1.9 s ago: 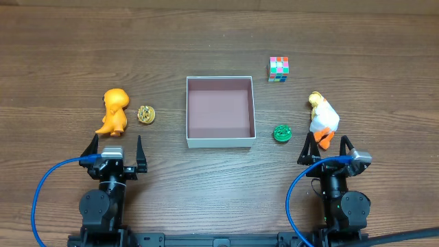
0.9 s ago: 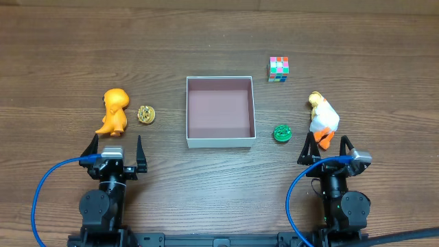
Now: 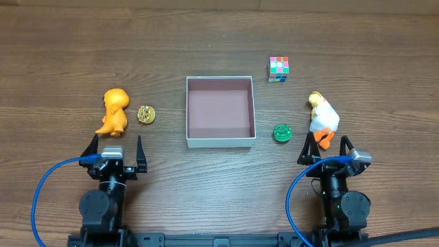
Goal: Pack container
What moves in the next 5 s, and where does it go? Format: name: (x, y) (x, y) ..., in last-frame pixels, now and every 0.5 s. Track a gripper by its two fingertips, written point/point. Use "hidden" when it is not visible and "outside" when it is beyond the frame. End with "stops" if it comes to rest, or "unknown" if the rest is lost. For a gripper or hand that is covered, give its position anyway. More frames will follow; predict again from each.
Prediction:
robot's right gripper: (310, 134)/(342, 137) (310, 134)/(342, 137) (310, 134)/(342, 137) (302, 135)/(334, 133) (309, 116)/(345, 118) (304, 78)/(341, 77) (289, 85)/(322, 85) (279, 63)/(313, 61) (276, 59)/(307, 59) (272, 56)/(303, 57) (270, 62)/(299, 62)

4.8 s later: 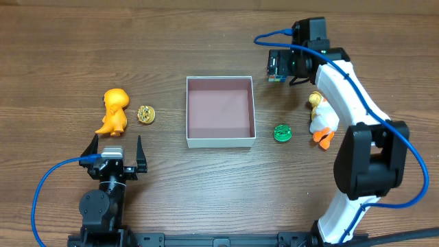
multicolored puzzle cube: (278, 69) (278, 69) (278, 69) (278, 69) (278, 69) (278, 69) (279, 69) (285, 50) (293, 35) (287, 53) (270, 71)
robot's right gripper: (270, 64)/(300, 64) (266, 61)/(296, 61) (266, 63)/(296, 64) (267, 69)/(295, 69) (270, 69)/(293, 69) (272, 69)/(291, 69) (273, 69)/(290, 69) (278, 42)/(296, 42) (288, 32)/(308, 33) (291, 43)/(311, 46) (271, 67)/(292, 69)

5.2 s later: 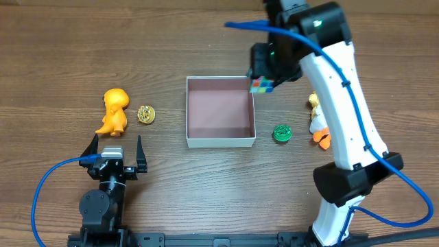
multicolored puzzle cube: (263, 78) (241, 89) (237, 97) (230, 95) (231, 99) (232, 101) (233, 99) stops
robot's right gripper: (252, 74)/(273, 74) (232, 84)/(253, 83) (227, 94)/(247, 94) (221, 92)/(240, 93) (222, 94)/(240, 94) (223, 99)/(241, 99) (224, 98)/(242, 97) stops

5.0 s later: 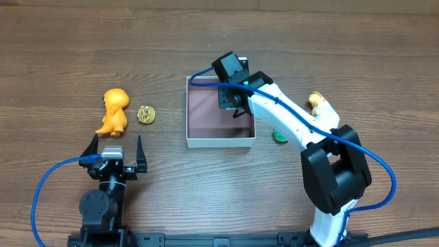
robot's right gripper: (226, 97)/(244, 96) (227, 97)/(244, 95) (225, 97)/(246, 95) (223, 91)/(245, 89) (227, 93)/(227, 93) (222, 104)/(222, 104) (219, 106)/(220, 106) (219, 110)/(220, 110) (223, 107)/(224, 106) (225, 103)/(226, 102) (225, 99)/(227, 98)

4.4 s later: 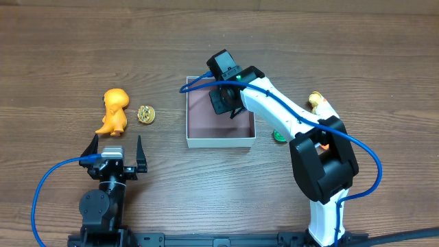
robot's right gripper: (224, 103)/(226, 103) (225, 99)/(227, 99) (226, 97)/(227, 96) (227, 95)/(229, 94) (228, 96)/(230, 95) (226, 82)/(228, 82) (238, 90)/(238, 90) (241, 96)/(241, 96) (248, 100)/(248, 100) (243, 102)/(243, 102) (242, 105)/(242, 105)

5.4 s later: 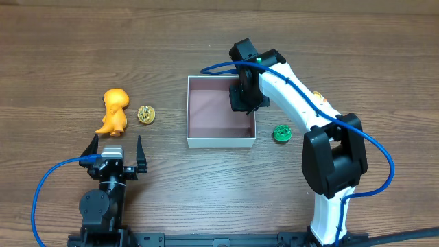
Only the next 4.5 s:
robot's right gripper: (243, 109)/(243, 109) (242, 107)/(242, 107) (242, 107)/(242, 107) (241, 109)/(241, 109) (240, 107)/(240, 107) (240, 106)/(240, 106) (241, 106)/(241, 106) (242, 107)/(242, 107) (242, 100)/(242, 100) (241, 66)/(241, 66)

